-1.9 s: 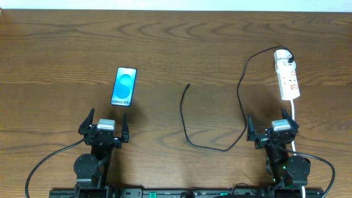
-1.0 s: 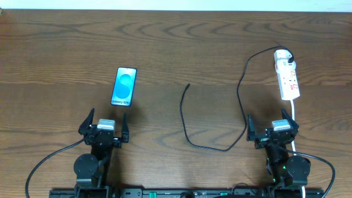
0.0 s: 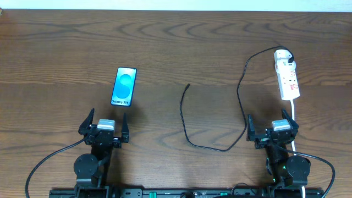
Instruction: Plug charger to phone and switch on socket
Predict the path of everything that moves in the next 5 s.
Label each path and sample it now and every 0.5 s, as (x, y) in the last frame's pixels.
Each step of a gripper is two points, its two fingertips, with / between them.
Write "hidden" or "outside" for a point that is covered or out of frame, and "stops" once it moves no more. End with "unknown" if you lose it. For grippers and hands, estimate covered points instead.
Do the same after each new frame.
robot's left gripper: (96, 110)/(124, 114) (96, 110)/(124, 114) (96, 110)/(124, 114) (96, 110)/(124, 114) (96, 110)/(124, 114) (96, 110)/(124, 114) (96, 111)/(124, 113) (96, 108)/(124, 111) (93, 93)/(123, 96) (100, 81)/(128, 84) (101, 70)/(129, 71)

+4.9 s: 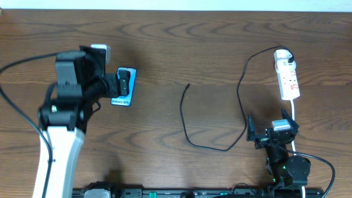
robot's left gripper: (101, 72)/(129, 74) (106, 67)/(132, 68) (107, 68)/(131, 70) (109, 77)/(132, 79) (111, 81)/(134, 82) (113, 84)/(135, 85) (114, 84)/(136, 85) (118, 84)/(139, 86) stops

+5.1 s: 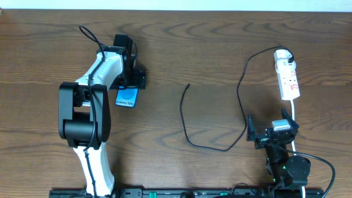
blue-screen smartphone: (128, 88) (129, 89) (129, 89) (129, 88) (129, 87) (129, 85) (129, 86) (134, 87) (145, 84) (153, 82) (156, 81)
robot's left gripper: (119, 88)/(141, 88) (120, 91)/(139, 92) (120, 93)/(139, 91) (120, 93)/(139, 88) (120, 91)/(139, 84) (121, 87)/(137, 81) (121, 88)/(136, 82) (122, 86)/(138, 79) (141, 88)/(154, 76) (150, 88)/(159, 73) (152, 89)/(160, 72)

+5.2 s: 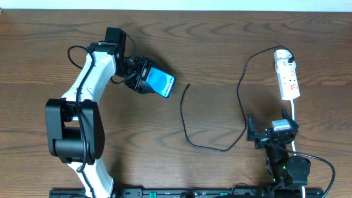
blue-screen smartphone: (157, 81) (159, 79) (161, 77) (167, 71) (172, 67) stops
robot's left gripper: (154, 88)/(161, 71) (157, 87)/(163, 69) (158, 84)/(163, 66) (165, 78)/(168, 59) (170, 74)/(173, 54) stops
robot's right gripper: (249, 114)/(281, 108) (249, 114)/(281, 108) (249, 114)/(281, 108) (249, 114)/(281, 108) (249, 114)/(281, 108) (249, 114)/(281, 108) (249, 114)/(281, 108) (249, 114)/(281, 108) (249, 114)/(280, 108) (245, 116)/(274, 108) (241, 113)/(269, 104)

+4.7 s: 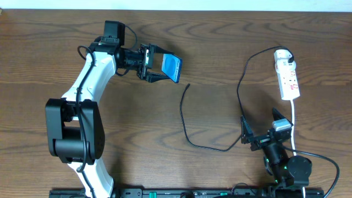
blue-screen smartphone: (172, 68) (171, 68) (168, 67) (161, 66) (161, 68) (167, 70) (174, 73) (178, 76) stops
robot's left gripper: (169, 74)/(172, 54) (169, 73)/(172, 54) (167, 74)/(171, 55) (157, 73)/(161, 55) (157, 74)/(162, 56) (162, 76)/(168, 59) (171, 79)/(178, 63) (176, 81)/(183, 64) stops
robot's right gripper: (242, 117)/(271, 108) (239, 107)/(267, 98) (233, 93)/(257, 84) (218, 75)/(236, 67) (186, 71)/(201, 60) (181, 75)/(196, 77) (178, 81)/(190, 82) (182, 76)/(191, 77) (183, 74)/(190, 75) (179, 75)/(185, 75) (181, 75)/(183, 75)

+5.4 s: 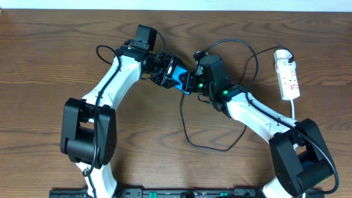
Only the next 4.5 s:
blue-screen smartphone: (179, 78) (192, 64) (201, 50) (198, 41) (189, 39) (188, 40) (184, 39) (184, 37) (184, 33) (182, 33)
robot's left gripper: (179, 81)/(185, 66) (178, 80)/(184, 65) (178, 52)/(183, 38) (181, 42)/(184, 29) (181, 41)/(183, 28) (181, 39)/(182, 30) (182, 39)/(183, 34) (183, 33)/(183, 32) (184, 29)/(184, 26) (184, 29)/(184, 26)
robot's right gripper: (181, 76)/(181, 76) (194, 69)/(194, 69) (204, 45)/(204, 45) (197, 39)/(197, 39) (190, 40)/(190, 41) (189, 41)/(189, 41) (185, 42)/(185, 42) (186, 40)/(186, 40) (186, 36)/(186, 36) (184, 37)/(184, 37)

